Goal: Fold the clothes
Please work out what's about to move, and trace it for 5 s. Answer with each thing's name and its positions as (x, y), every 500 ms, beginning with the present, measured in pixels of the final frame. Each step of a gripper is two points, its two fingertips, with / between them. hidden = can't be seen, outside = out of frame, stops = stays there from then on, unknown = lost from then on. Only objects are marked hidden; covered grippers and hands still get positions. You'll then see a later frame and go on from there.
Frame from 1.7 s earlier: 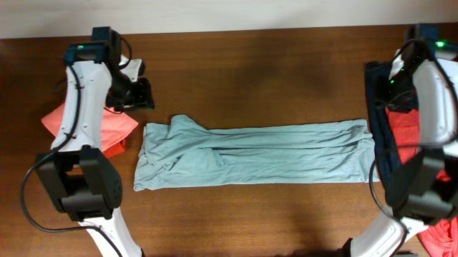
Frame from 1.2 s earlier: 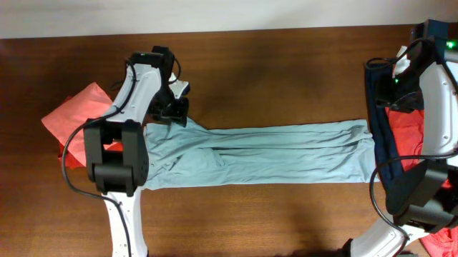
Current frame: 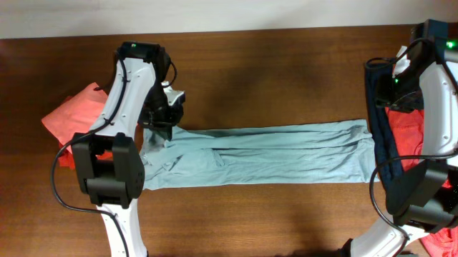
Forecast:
light teal shirt: (255, 156) (257, 156) (258, 156) (258, 156) (258, 156) (258, 156) (258, 156) (258, 156) (258, 156) (253, 155) (230, 157)
robot's left gripper: (170, 139)/(170, 139) (155, 156)/(180, 157) (170, 153)/(173, 153) (174, 152)/(181, 152) (173, 150)/(184, 151) (172, 148)/(182, 149) (172, 147)/(183, 148) (172, 147)/(183, 148) (171, 142)/(181, 143) (156, 129)/(167, 129) (155, 130)/(167, 131)
robot's right gripper: (377, 105)/(389, 108) (376, 107)/(389, 110) (375, 111)/(389, 115) (361, 140)/(381, 146) (351, 143)/(376, 151) (352, 135)/(376, 143) (348, 141)/(375, 149) (352, 147)/(368, 152) (360, 152)/(361, 153) (344, 135)/(344, 135) (279, 139)/(280, 139)

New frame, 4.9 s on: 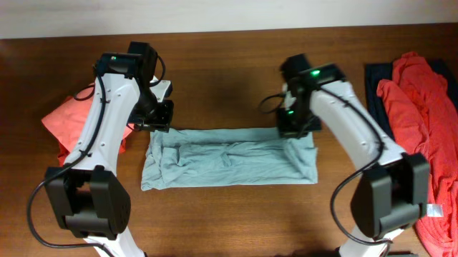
light teal shirt: (231, 157) (225, 157) (225, 157) (225, 157) (225, 157) (225, 157) (225, 157) (225, 157) (225, 157) (221, 158) (206, 158)
robot's left gripper: (155, 130)/(167, 130) (155, 130)/(167, 131) (155, 130)/(167, 131) (155, 131)/(167, 131) (155, 132)/(167, 133) (155, 132)/(167, 132) (154, 133)/(167, 134) (148, 155)/(172, 156) (144, 162)/(172, 163) (157, 162)/(164, 162) (143, 149)/(144, 149)
robot's right gripper: (289, 136)/(289, 136) (257, 147)/(261, 147) (246, 150)/(254, 147) (269, 151)/(278, 149) (269, 167)/(276, 165) (252, 177)/(258, 174) (241, 172)/(247, 170) (277, 142)/(286, 139) (282, 141)/(291, 139) (282, 143)/(292, 140) (300, 137)/(310, 135)

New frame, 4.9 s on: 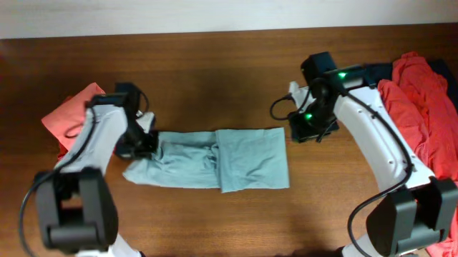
light teal shirt: (211, 159) (188, 155) (201, 151) (217, 156) (223, 159) (229, 161) stops
robot's left gripper: (149, 159)/(150, 159) (130, 145)/(132, 145) (163, 129)/(164, 129) (201, 148)/(202, 149) (224, 153)/(228, 156) (232, 153)/(240, 157) (205, 133)/(214, 136) (185, 137)/(196, 138) stops
robot's right gripper: (293, 139)/(303, 137) (315, 134)/(326, 134) (315, 134)/(326, 134) (316, 136)/(327, 136) (316, 136)/(327, 136) (315, 136)/(327, 136) (292, 139)/(309, 137) (248, 151)/(264, 147) (246, 147)/(248, 146) (254, 126)/(265, 122) (259, 146)/(278, 141)

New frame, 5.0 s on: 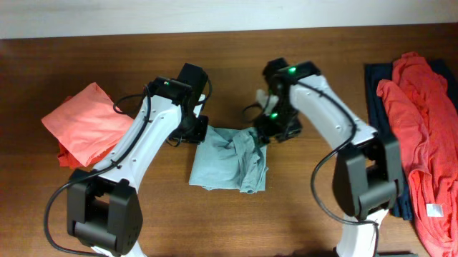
light teal shirt: (230, 159) (230, 159) (245, 153) (248, 151) stops
robot's left gripper: (184, 137)/(196, 139) (184, 139)/(195, 141) (192, 134)/(202, 136) (215, 130)/(224, 133) (217, 136)/(227, 139) (224, 137)/(233, 140) (221, 140)/(229, 142) (211, 145)/(219, 147) (207, 144)/(213, 146) (206, 114)/(224, 119) (208, 133)/(223, 135)
robot's right gripper: (259, 146)/(278, 141) (239, 166)/(257, 159) (255, 162)/(274, 156) (255, 162)/(274, 156) (260, 156)/(280, 153) (259, 155)/(279, 152) (274, 152)/(294, 149) (293, 147)/(315, 147) (290, 147)/(311, 145) (287, 135)/(311, 128) (277, 144)/(294, 138)

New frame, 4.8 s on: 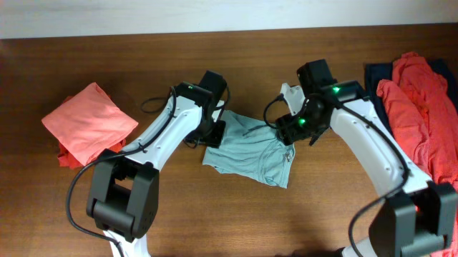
light teal shirt: (250, 149) (250, 149) (246, 151) (240, 155) (237, 158) (236, 158) (235, 158) (235, 158) (232, 155) (226, 153) (220, 157)
robot's left gripper: (202, 141)/(216, 144) (214, 89)/(231, 94) (215, 124)/(226, 127) (204, 161)/(205, 161) (193, 143)/(212, 145) (211, 145)/(224, 149) (213, 149)/(225, 154) (217, 156)/(226, 160) (219, 157)/(219, 157) (204, 147)/(204, 147) (193, 159)/(193, 159)
robot's right gripper: (278, 138)/(298, 131) (264, 161)/(281, 156) (264, 176)/(283, 170) (267, 151)/(290, 143) (264, 156)/(284, 149) (256, 169)/(273, 165) (253, 171)/(270, 167) (253, 172)/(267, 169) (254, 172)/(267, 169) (251, 170)/(264, 167) (247, 169)/(261, 166)

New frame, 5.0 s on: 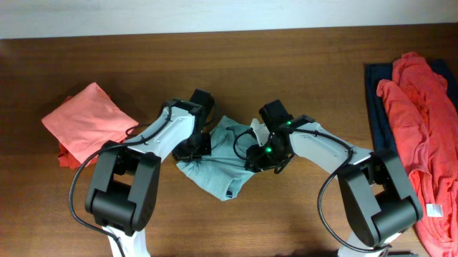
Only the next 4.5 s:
light teal shirt: (220, 157) (213, 159) (210, 159) (207, 158) (190, 148) (132, 127) (87, 118) (78, 128) (69, 135) (63, 131)
robot's left gripper: (193, 159)/(193, 159) (182, 157)/(185, 157) (181, 125)/(204, 132) (203, 130)/(216, 138) (185, 122)/(186, 123) (110, 97)/(112, 97) (51, 101)/(53, 100) (30, 122)/(58, 112) (25, 122)/(60, 104) (126, 94)/(162, 95)
robot's right gripper: (247, 169)/(261, 166) (252, 175)/(268, 172) (260, 150)/(280, 143) (262, 151)/(282, 145) (266, 153)/(286, 146) (268, 154)/(289, 148) (269, 156)/(290, 150) (270, 158)/(291, 152) (268, 156)/(290, 149) (253, 117)/(286, 108)

